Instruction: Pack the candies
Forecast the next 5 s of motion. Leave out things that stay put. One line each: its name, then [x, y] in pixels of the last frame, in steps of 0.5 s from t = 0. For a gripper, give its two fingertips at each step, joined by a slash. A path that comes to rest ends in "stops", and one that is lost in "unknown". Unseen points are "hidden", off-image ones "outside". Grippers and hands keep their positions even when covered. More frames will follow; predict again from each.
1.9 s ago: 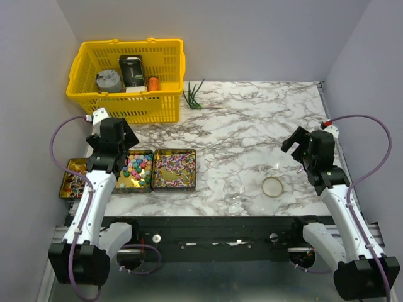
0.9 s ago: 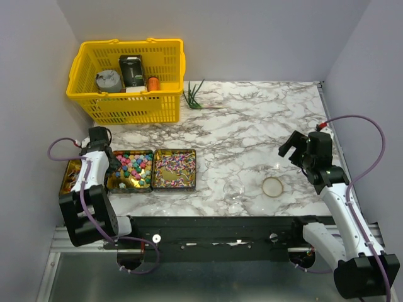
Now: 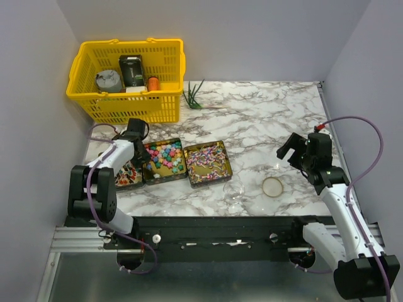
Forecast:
tin of lollipops: [122, 171] [137, 166] [153, 161] [156, 160] [156, 167] stops
tin of star candies: [164, 161] [179, 157] [195, 152] [199, 152] [198, 162] stops
tin of swirl candies: [208, 164] [223, 160] [238, 156] stops
metal scoop: [313, 159] [313, 159] [313, 159] [313, 159] [313, 159] [316, 153] [296, 132] [248, 145] [213, 161] [213, 162] [220, 168]
robot's left gripper: [143, 165]/[147, 163] [165, 158]/[168, 157] [178, 153]/[179, 153] [178, 155]/[179, 155] [178, 164]/[180, 163] [176, 148]/[191, 145] [170, 124]/[191, 120] [150, 102]/[171, 97] [188, 122]/[201, 127] [201, 144]/[205, 148] [210, 159]/[210, 159]
robot's right gripper: [280, 151]/[298, 161] [283, 163]/[300, 173] [297, 166]/[312, 178] [299, 168]/[313, 180] [298, 168]/[307, 176] [301, 167]/[301, 167] [283, 148]/[283, 148] [250, 163]/[250, 163] [224, 184]/[224, 184] [226, 182]/[226, 182] [242, 186]/[242, 185]

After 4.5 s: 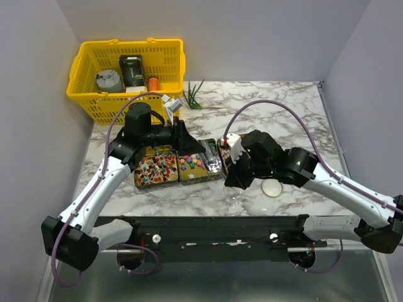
metal scoop: [213, 162] [220, 168] [227, 164] [228, 163] [231, 166] [240, 166] [248, 165] [242, 163] [238, 162] [238, 161] [239, 159]
robot's left gripper: [201, 144]/[205, 148] [210, 159]/[210, 159] [214, 152]/[214, 152] [215, 153]/[215, 153] [216, 153]/[216, 153] [216, 156]/[222, 153] [203, 129]/[220, 127] [205, 117]/[222, 118] [208, 113]/[225, 115] [211, 123]/[228, 125] [210, 134]/[226, 137]
robot's right gripper: [226, 182]/[226, 182] [242, 186]/[243, 185] [244, 182]/[259, 167] [241, 175]/[248, 167] [241, 177]/[241, 177] [247, 176]/[247, 176] [260, 174]/[260, 174] [241, 169]/[241, 169] [238, 169]/[238, 169] stops

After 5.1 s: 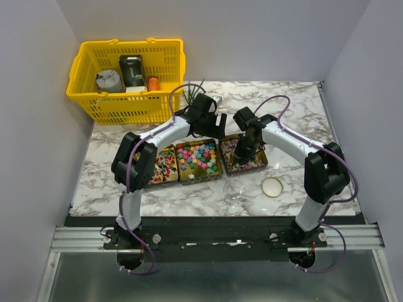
tin of star candies: [198, 162] [198, 162] [198, 162] [201, 162] [200, 160] [200, 159] [200, 159] [202, 156] [201, 155] [199, 154] [197, 154]
robot's left gripper: [208, 133]/[224, 137] [209, 143]/[226, 146] [209, 153]/[224, 153] [219, 152]/[222, 152] [220, 152]/[220, 152] [220, 151]/[220, 151] [220, 151]/[220, 151] [222, 150]/[222, 150] [223, 149]/[223, 149] [220, 149]/[220, 149] [218, 149]/[218, 149]

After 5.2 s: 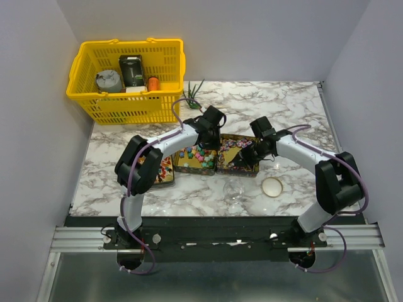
metal scoop: [238, 160] [243, 157] [247, 153] [249, 152] [250, 151] [252, 151] [250, 151] [245, 150] [243, 145] [249, 155] [245, 177]
robot's left gripper: [217, 149]/[217, 149] [217, 148]/[217, 148] [217, 148]/[217, 148] [217, 148]/[217, 148] [217, 147]/[217, 147] [218, 147]/[218, 147] [216, 148]/[216, 148] [217, 149]/[217, 149] [214, 149]/[217, 149] [204, 145]/[222, 143] [184, 143]/[204, 142]
robot's right gripper: [232, 166]/[232, 166] [238, 163]/[238, 163] [243, 161]/[243, 161] [248, 160]/[248, 160] [250, 161]/[250, 161] [253, 164]/[253, 164] [252, 165]/[252, 165] [248, 166]/[248, 166] [247, 165]/[248, 165] [252, 173]/[252, 173] [253, 200]/[254, 200]

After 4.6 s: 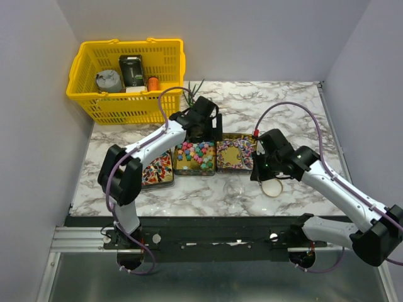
metal scoop: [250, 157] [244, 182] [242, 195] [241, 199] [240, 200] [238, 201] [237, 201] [238, 190] [237, 174] [232, 162] [233, 162]
robot's left gripper: [201, 141]/[221, 139] [180, 145]/[200, 144] [175, 142]/[195, 142] [175, 143]/[195, 142] [175, 142]/[195, 142] [174, 142]/[195, 142] [174, 142]/[194, 142] [174, 142]/[194, 141] [186, 125]/[206, 126] [211, 140]/[224, 146] [216, 147]/[227, 153]
robot's right gripper: [253, 178]/[253, 178] [254, 204]/[254, 204] [254, 215]/[254, 215] [252, 220]/[252, 220] [249, 217]/[249, 217] [245, 215]/[246, 215] [239, 212]/[239, 212] [240, 211]/[240, 211] [248, 186]/[248, 186] [243, 179]/[243, 179] [247, 176]/[248, 176]

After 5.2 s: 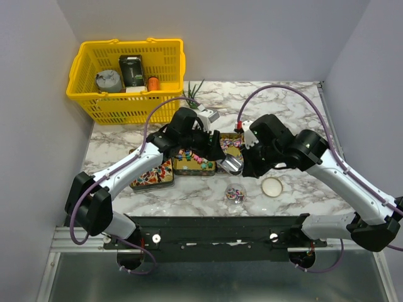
tin of lollipops: [151, 168] [151, 168] [151, 168] [151, 168] [151, 168] [152, 165] [152, 165] [152, 165] [155, 163] stops
metal scoop: [232, 165] [222, 162] [207, 157] [202, 161] [200, 163] [199, 162] [201, 157] [202, 154] [205, 150] stops
robot's left gripper: [215, 151]/[225, 156] [197, 141]/[214, 144] [163, 141]/[183, 138] [160, 157]/[178, 155] [169, 162]/[177, 162] [175, 163]/[175, 163] [176, 163]/[176, 163] [176, 163]/[176, 163] [179, 161]/[179, 161] [181, 159]/[181, 159] [181, 158]/[181, 158]
robot's right gripper: [244, 173]/[245, 173] [234, 169]/[234, 169] [214, 160]/[215, 160] [208, 164]/[208, 164] [208, 166]/[208, 166] [205, 166]/[206, 166] [207, 167]/[207, 168] [206, 164]/[207, 164] [208, 160]/[208, 160] [213, 158]/[213, 158] [215, 157]/[215, 157]

